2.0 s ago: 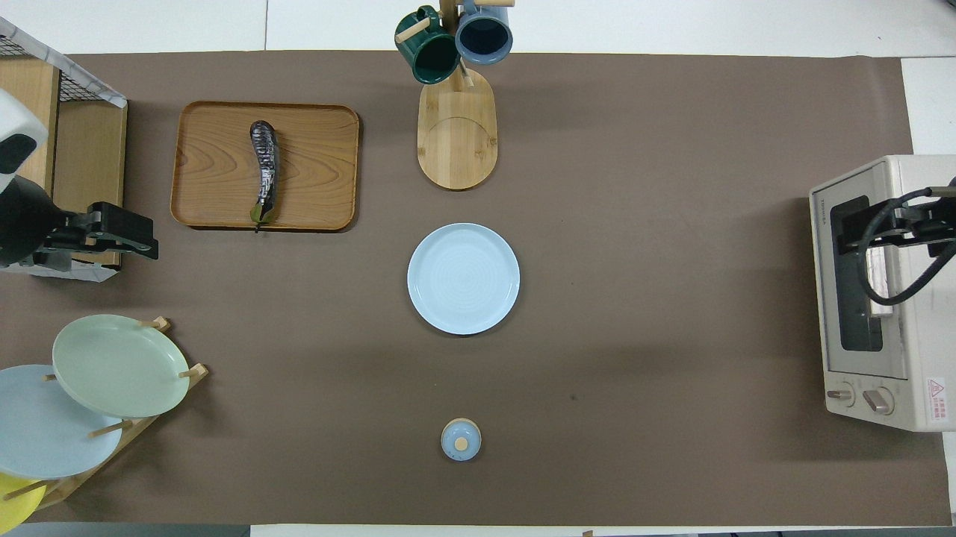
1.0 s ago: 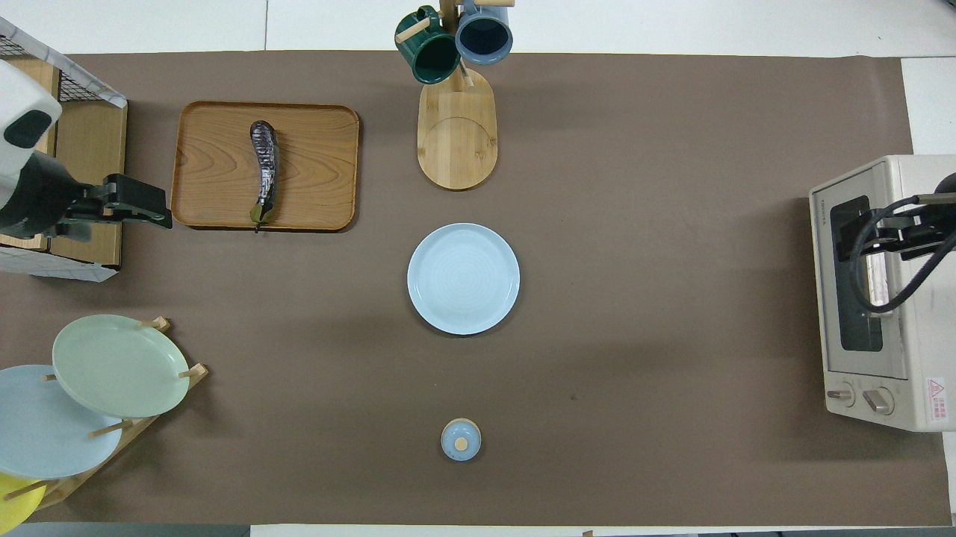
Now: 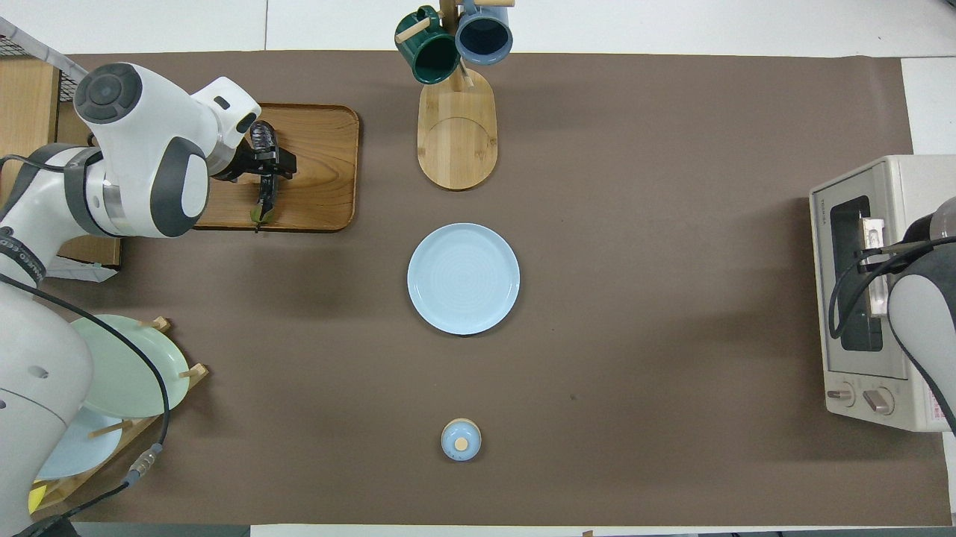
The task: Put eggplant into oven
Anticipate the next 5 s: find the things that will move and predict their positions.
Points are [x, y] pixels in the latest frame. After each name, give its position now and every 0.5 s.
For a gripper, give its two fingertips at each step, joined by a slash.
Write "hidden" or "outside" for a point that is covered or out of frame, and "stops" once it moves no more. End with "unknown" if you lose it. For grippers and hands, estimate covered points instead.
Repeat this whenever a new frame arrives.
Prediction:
dark purple eggplant: [264, 175] [264, 175] [264, 175] [300, 208] [400, 259] [468, 289] [476, 284] stops
oven door with glass window: [857, 272] [857, 272] [834, 272] [790, 277] [773, 280] stops
robot's left gripper: [285, 169]/[234, 173] [285, 178]/[250, 178] [270, 175]/[256, 176] [310, 213]/[294, 216] [433, 264]/[418, 267] [478, 291]/[464, 293] [427, 252]/[373, 263] [267, 215]/[208, 226] [195, 215]/[124, 223] [163, 258]/[81, 265] [170, 270]/[91, 275]
robot's right gripper: [874, 268]/[873, 268] [884, 274]/[884, 274] [794, 274]/[793, 274] [723, 279]/[722, 279] [711, 281]/[711, 281] [672, 275]/[669, 275] [639, 275]/[611, 279] [503, 282]/[470, 286] [414, 280]/[383, 283] [424, 300]/[394, 305] [426, 309]/[414, 311]

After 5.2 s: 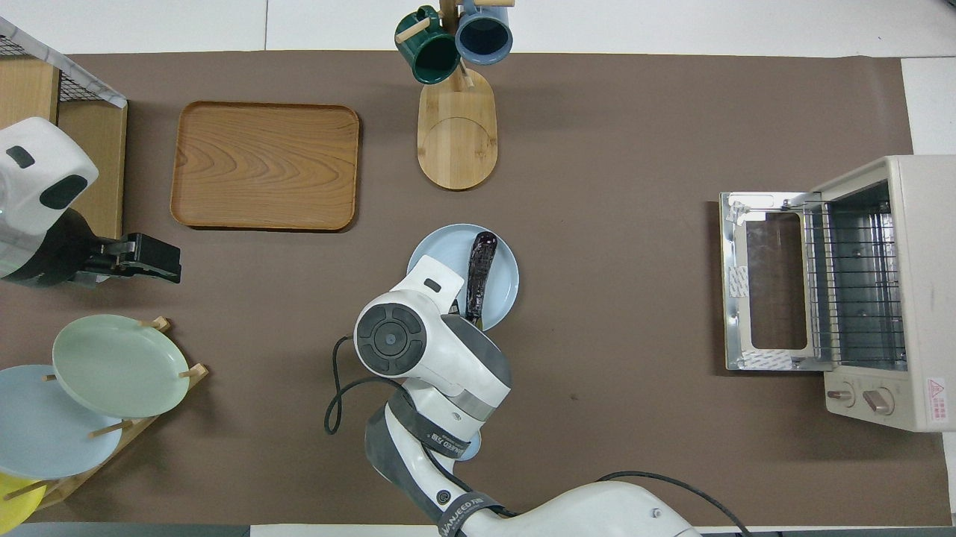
dark purple eggplant: [480, 280] [538, 262] hidden hidden hidden hidden hidden hidden hidden hidden hidden
light blue plate: [463, 277] [533, 265] hidden [807, 258] [833, 266] [851, 274] hidden [901, 283] [901, 283] [901, 283] hidden
oven door with glass window: [772, 280] [772, 280] hidden [772, 280] [772, 280] [772, 280] [772, 280] [772, 280] [772, 280] [780, 279] [805, 274]
robot's right gripper: [423, 310]/[421, 310] [481, 272]/[480, 272] [628, 262]/[626, 263] [763, 274]/[762, 274] [802, 283]/[800, 284] [810, 294]/[803, 296] [759, 271]/[759, 272] [708, 273]/[707, 273] [709, 275]/[708, 275] [719, 273]/[719, 273] [767, 265]/[766, 266]

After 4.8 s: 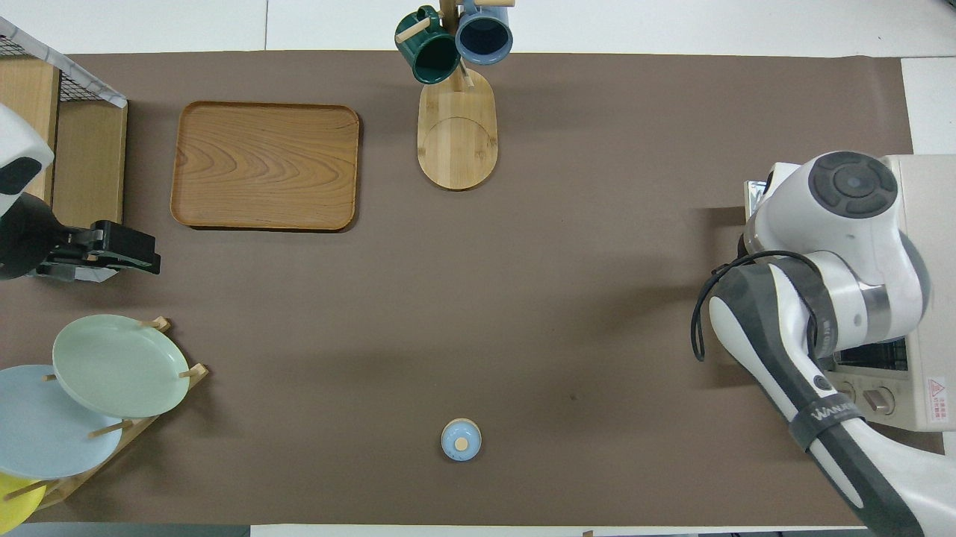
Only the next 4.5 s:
oven door with glass window: [793, 276] [829, 272] [857, 272] stops
robot's right gripper: [739, 270]/[739, 270] [826, 260]/[826, 260] [887, 252]/[886, 252] [933, 237]/[932, 238] [929, 237]/[877, 247] [940, 233]/[861, 246] [938, 239]/[858, 244] [942, 243]/[860, 245] [952, 243]/[869, 242] [950, 247]/[867, 244]

